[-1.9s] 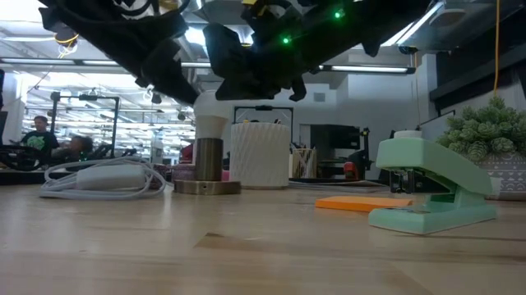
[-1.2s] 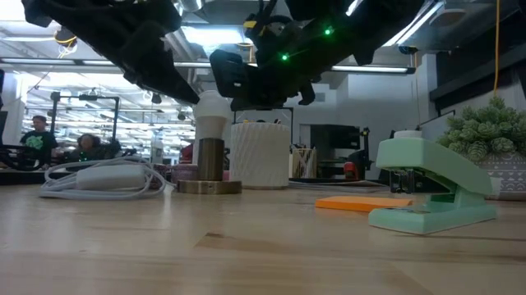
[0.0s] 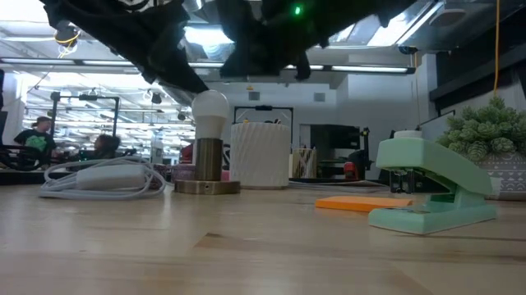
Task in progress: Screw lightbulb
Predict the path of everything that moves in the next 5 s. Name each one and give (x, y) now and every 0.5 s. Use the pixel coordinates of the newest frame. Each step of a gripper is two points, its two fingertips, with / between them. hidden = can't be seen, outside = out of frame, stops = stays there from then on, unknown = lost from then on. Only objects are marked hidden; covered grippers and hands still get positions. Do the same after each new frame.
robot's left gripper: (208, 92)/(208, 92) (207, 97)/(207, 97) (203, 97)/(203, 97) (204, 76)/(204, 76) (203, 73)/(203, 73) (208, 102)/(208, 102) (200, 107)/(200, 107) (200, 91)/(200, 91) (199, 72)/(199, 72) (200, 76)/(200, 76) (202, 86)/(202, 86)
robot's right gripper: (224, 69)/(225, 69) (226, 103)/(226, 103) (239, 103)/(240, 103) (239, 78)/(239, 78) (224, 65)/(224, 65) (229, 105)/(229, 105) (238, 110)/(238, 110) (239, 107)/(239, 107) (238, 105)/(238, 105) (234, 98)/(234, 98) (223, 96)/(223, 97)

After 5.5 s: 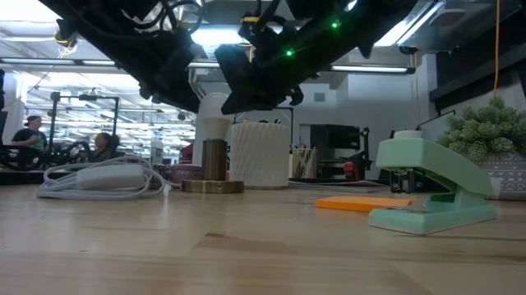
robot's left gripper: (205, 112)/(205, 112) (204, 108)/(204, 108) (203, 105)/(203, 105) (198, 107)/(198, 107) (193, 94)/(193, 94) (170, 124)/(173, 123) (189, 137)/(198, 136) (179, 125)/(186, 117) (181, 133)/(187, 125) (197, 126)/(201, 122) (193, 148)/(197, 143)
robot's right gripper: (225, 109)/(226, 109) (239, 115)/(239, 115) (239, 117)/(239, 117) (240, 119)/(241, 119) (232, 107)/(232, 107) (229, 110)/(229, 110) (231, 108)/(231, 108) (238, 88)/(238, 88) stops

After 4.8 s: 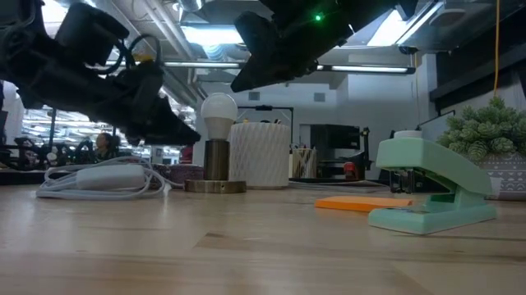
white light bulb: (219, 118) (219, 118) (219, 118) (233, 118) (254, 118) (256, 118) (249, 117) (242, 115) (242, 109) (240, 99) (242, 93)
brass lamp base: (216, 170) (216, 170) (216, 170) (230, 171) (251, 171) (253, 171) (253, 171) (252, 171) (248, 171) stops
coiled white cord with switch: (104, 179) (104, 179) (104, 179) (111, 179) (121, 180) stops
robot's left gripper: (196, 141)/(200, 136) (194, 148)/(197, 144) (207, 135)/(211, 132) (223, 144)/(227, 141) (244, 145)/(249, 145) (246, 141)/(251, 140) (247, 141)/(251, 139) (247, 140)/(251, 140) (248, 128)/(253, 126) (249, 121)/(254, 119) (248, 118)/(252, 117)
robot's right gripper: (236, 86)/(236, 86) (236, 86)/(236, 86) (236, 86)/(236, 86) (236, 86)/(236, 86) (236, 87)/(237, 87) (272, 95)/(272, 95) (282, 148)/(282, 148) (260, 127)/(260, 127) (259, 127)/(259, 127) (253, 118)/(253, 118) (252, 116)/(252, 116)

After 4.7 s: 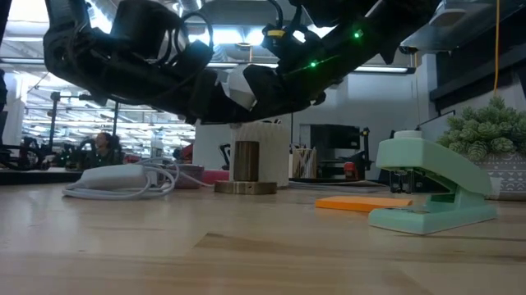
white light bulb: (242, 94) (238, 96) (226, 112) (212, 134) (208, 157) (208, 167) stops
robot's left gripper: (248, 120)/(253, 118) (244, 118)/(249, 117) (218, 146)/(224, 145) (197, 173)/(203, 172) (194, 175)/(204, 174) (196, 130)/(205, 120) (154, 56)/(155, 33) (141, 35)/(134, 24) (139, 77)/(130, 68) stops
robot's right gripper: (252, 116)/(252, 116) (254, 116)/(255, 116) (275, 95)/(275, 94) (275, 91)/(275, 91) (273, 92)/(274, 92) (277, 58)/(277, 58) outside outside (367, 23)/(367, 23) (388, 74)/(388, 74) (399, 128)/(399, 128)

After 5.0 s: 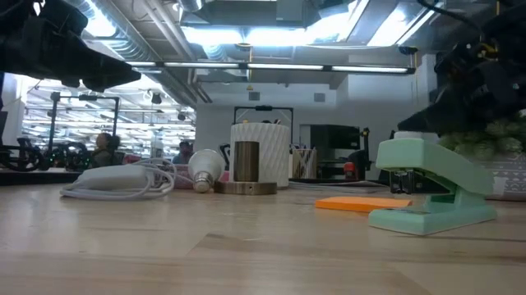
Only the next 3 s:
robot's right gripper: (398, 125)/(398, 126) (403, 126)/(403, 126) (412, 78)/(412, 78) stops

